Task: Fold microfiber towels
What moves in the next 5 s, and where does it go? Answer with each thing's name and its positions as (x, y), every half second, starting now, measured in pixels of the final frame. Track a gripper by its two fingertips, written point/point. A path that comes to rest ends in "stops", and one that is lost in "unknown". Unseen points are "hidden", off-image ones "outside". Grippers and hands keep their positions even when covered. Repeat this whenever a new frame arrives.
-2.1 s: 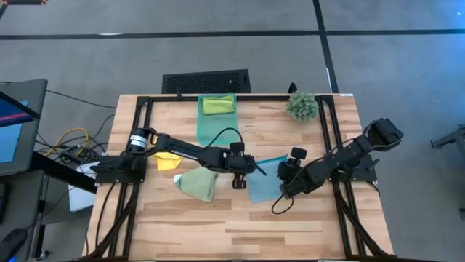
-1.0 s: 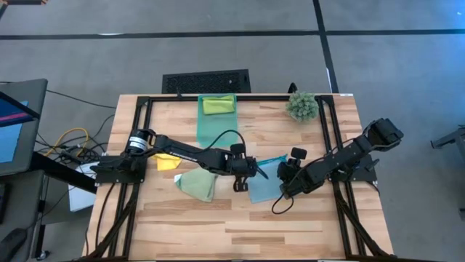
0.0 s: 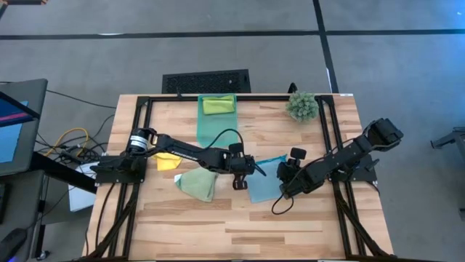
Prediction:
robot's left gripper: (247, 166)/(247, 166) (242, 160)/(243, 165) (247, 168)/(248, 172) (243, 168)/(244, 172) (245, 169)/(246, 173) (247, 170)/(248, 174) (255, 180)/(255, 184) (252, 183)/(252, 187) (247, 187)/(247, 191) (241, 183)/(240, 187) (246, 181)/(245, 184)
robot's right gripper: (284, 168)/(285, 162) (279, 165)/(280, 160) (276, 164)/(277, 160) (280, 150)/(280, 150) (277, 153)/(277, 152) (280, 146)/(281, 145) (280, 151)/(281, 148) (277, 164)/(279, 156) (278, 172)/(278, 166) (279, 175)/(278, 170) (276, 184)/(274, 176)

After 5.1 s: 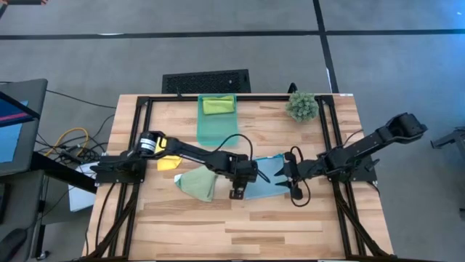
robot's left gripper: (245, 181)/(245, 183) (245, 183)/(245, 184) (248, 172)/(248, 174) (246, 187)/(245, 189) (248, 170)/(248, 172) (246, 185)/(246, 187) (252, 181)/(252, 184) (246, 187)/(246, 189) (249, 183)/(248, 185) (241, 179)/(241, 181) (242, 179)/(242, 180)
robot's right gripper: (275, 185)/(274, 176) (275, 186)/(274, 177) (277, 191)/(276, 182) (278, 173)/(279, 169) (281, 184)/(281, 180) (283, 176)/(283, 171) (275, 205)/(273, 200) (281, 200)/(280, 195) (269, 204)/(267, 197) (262, 207)/(259, 198) (261, 203)/(260, 201)

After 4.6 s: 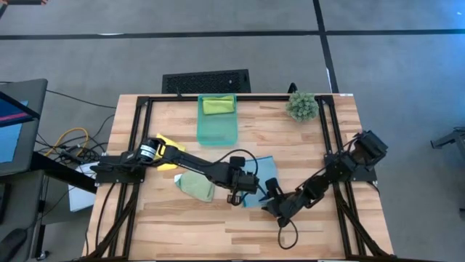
light blue microfiber towel: (261, 182) (261, 184) (264, 194) (264, 196) (264, 196) (263, 195) (261, 194) (258, 192) (257, 192) (257, 190) (256, 188)
robot's left gripper: (240, 179)/(240, 181) (243, 180)/(243, 180) (248, 186)/(248, 186) (242, 186)/(242, 186) (237, 178)/(237, 178) (242, 183)/(242, 183) (244, 184)/(244, 184) (243, 184)/(243, 184) (241, 184)/(241, 184) (235, 179)/(235, 179) (236, 178)/(236, 178)
robot's right gripper: (261, 206)/(259, 198) (261, 203)/(261, 203) (269, 214)/(269, 214) (270, 216)/(270, 215) (271, 216)/(270, 216) (266, 202)/(266, 201) (259, 186)/(259, 186) (256, 183)/(256, 182) (252, 182)/(252, 182) (256, 187)/(256, 186) (257, 186)/(257, 185)

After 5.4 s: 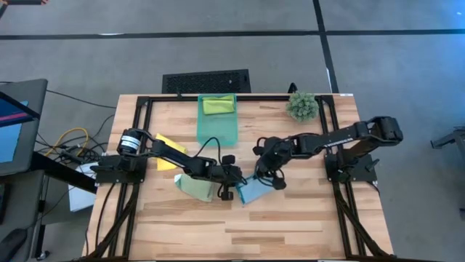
light blue microfiber towel: (256, 187) (257, 186) (257, 186) (257, 186) (256, 185) (256, 185) (255, 183) (256, 182) (254, 181) (251, 180) (249, 178)
robot's left gripper: (240, 181)/(240, 181) (240, 182)/(240, 182) (237, 178)/(237, 178) (241, 185)/(241, 185) (238, 186)/(238, 186) (239, 186)/(239, 186) (240, 188)/(240, 188) (244, 183)/(244, 183) (238, 177)/(238, 177) (243, 177)/(243, 177) (231, 165)/(231, 165)
robot's right gripper: (254, 179)/(254, 178) (251, 178)/(251, 178) (251, 177)/(250, 176) (249, 176)/(247, 172) (253, 161)/(252, 157) (259, 187)/(259, 186) (261, 165)/(261, 164) (262, 168)/(262, 167) (266, 170)/(266, 169) (260, 171)/(260, 169) (248, 172)/(247, 161)

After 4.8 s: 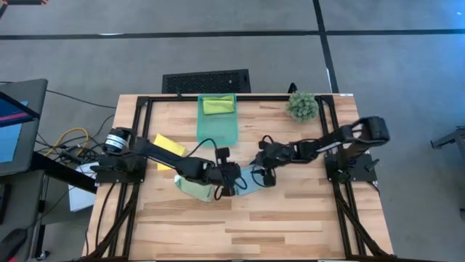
light blue microfiber towel: (249, 179) (249, 176) (248, 172) (249, 171) (249, 172) (246, 168) (248, 169) (255, 184) (261, 199) (264, 210) (263, 210)
robot's left gripper: (238, 168)/(238, 168) (217, 163)/(217, 163) (202, 157)/(202, 157) (195, 165)/(195, 165) (196, 167)/(196, 167) (205, 170)/(205, 170) (225, 162)/(225, 162) (229, 165)/(229, 165) (246, 182)/(246, 182) (256, 198)/(256, 198) (255, 203)/(255, 203)
robot's right gripper: (251, 173)/(250, 164) (248, 173)/(247, 167) (251, 168)/(251, 167) (251, 167)/(251, 166) (249, 168)/(249, 167) (247, 161)/(247, 159) (248, 164)/(248, 162) (255, 183)/(254, 181) (263, 203)/(262, 201) (260, 202)/(258, 198) (258, 198)/(256, 193)

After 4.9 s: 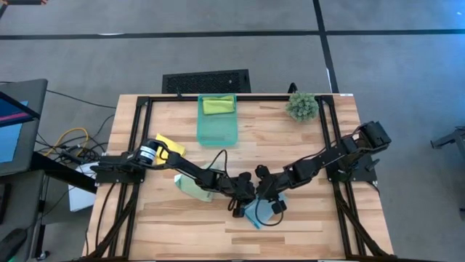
light blue microfiber towel: (264, 210) (262, 210) (260, 210) (257, 209) (257, 205) (244, 178) (231, 151) (219, 129) stops
robot's left gripper: (255, 202)/(255, 202) (248, 201)/(248, 201) (238, 192)/(238, 192) (230, 190)/(230, 190) (211, 182)/(211, 182) (204, 190)/(204, 190) (204, 190)/(204, 190) (204, 189)/(204, 189) (204, 189)/(204, 189) (206, 186)/(206, 186) (206, 185)/(206, 185)
robot's right gripper: (259, 199)/(256, 193) (258, 198)/(256, 194) (256, 205)/(250, 195) (253, 203)/(250, 197) (252, 198)/(251, 197) (233, 180)/(233, 179) (219, 128)/(220, 127) (214, 127)/(214, 126) (213, 125)/(213, 124) (212, 130)/(213, 128) (212, 128)/(213, 122)

